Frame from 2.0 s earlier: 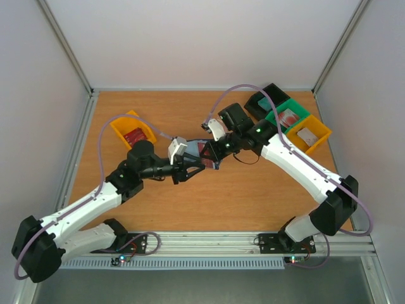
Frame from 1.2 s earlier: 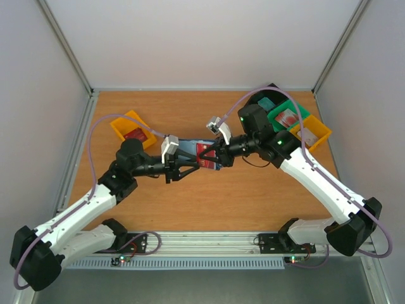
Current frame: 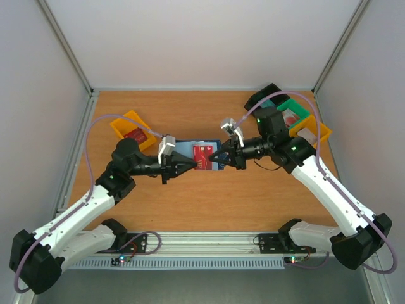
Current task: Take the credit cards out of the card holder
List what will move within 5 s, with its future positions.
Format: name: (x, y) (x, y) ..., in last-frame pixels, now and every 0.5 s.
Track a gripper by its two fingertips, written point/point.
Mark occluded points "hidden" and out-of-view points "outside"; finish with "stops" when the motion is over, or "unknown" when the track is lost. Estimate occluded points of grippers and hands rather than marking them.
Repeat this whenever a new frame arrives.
red VIP credit card: (202, 157) (202, 160) (201, 159) (199, 157) (200, 158) (200, 159) (199, 160) (200, 160) (202, 161) (200, 159) (189, 152)
robot's left gripper: (196, 163)/(196, 163) (195, 160)/(196, 162) (195, 161)/(195, 161) (193, 159)/(193, 159) (193, 158)/(193, 158) (192, 157)/(193, 158) (191, 158)/(191, 158) (190, 160)/(190, 160) (192, 155)/(193, 161) (198, 161)/(198, 163) (185, 155)/(185, 155)
robot's right gripper: (209, 158)/(209, 158) (209, 161)/(209, 161) (210, 160)/(210, 160) (213, 161)/(213, 158) (211, 158)/(211, 158) (212, 160)/(212, 160) (213, 159)/(213, 159) (215, 161)/(215, 161) (216, 163)/(216, 163) (216, 163)/(216, 163) (224, 156)/(224, 156)

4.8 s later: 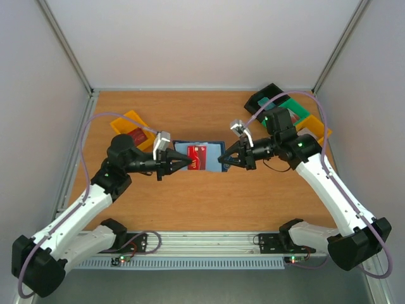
dark blue card holder: (200, 156) (211, 158) (196, 176) (200, 181) stops
red VIP credit card: (197, 158) (173, 140) (171, 138) (170, 133) (171, 135) (175, 139) (182, 142) (186, 147) (180, 147) (161, 139) (133, 136)
robot's left gripper: (191, 159)/(191, 159) (169, 143)/(169, 143) (168, 141)/(168, 141) (166, 137)/(166, 137) (167, 139)/(167, 139) (171, 145)/(171, 145) (164, 142)/(175, 162) (178, 147)/(179, 155) (180, 150)/(180, 150) (154, 136)/(154, 136) (128, 124)/(128, 124)
robot's right gripper: (219, 159)/(219, 159) (223, 160)/(223, 160) (207, 176)/(208, 176) (227, 166)/(237, 163) (191, 149)/(194, 137) (179, 148)/(179, 148) (188, 147)/(188, 147) (188, 154)/(188, 154) (187, 155)/(188, 155) (210, 143)/(226, 136) (224, 150)/(242, 140)

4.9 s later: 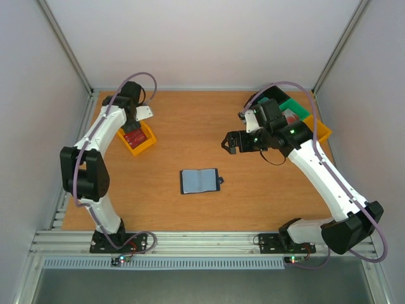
robot's left gripper: (127, 123)/(127, 124) (130, 129)/(130, 129) (128, 128)/(138, 143) (152, 137)/(166, 146) (173, 182)/(187, 179) (181, 184)/(187, 181) (181, 183)/(187, 181) (172, 167)/(180, 167) (114, 135)/(138, 138) (113, 149)/(136, 149) (121, 143)/(143, 144)
robot's right gripper: (223, 149)/(242, 139) (224, 151)/(242, 141) (224, 151)/(242, 140) (215, 154)/(228, 149) (206, 184)/(214, 181) (196, 184)/(199, 183) (196, 179)/(200, 177) (223, 155)/(233, 152) (282, 145)/(306, 148) (279, 149)/(302, 150) (269, 148)/(291, 146)

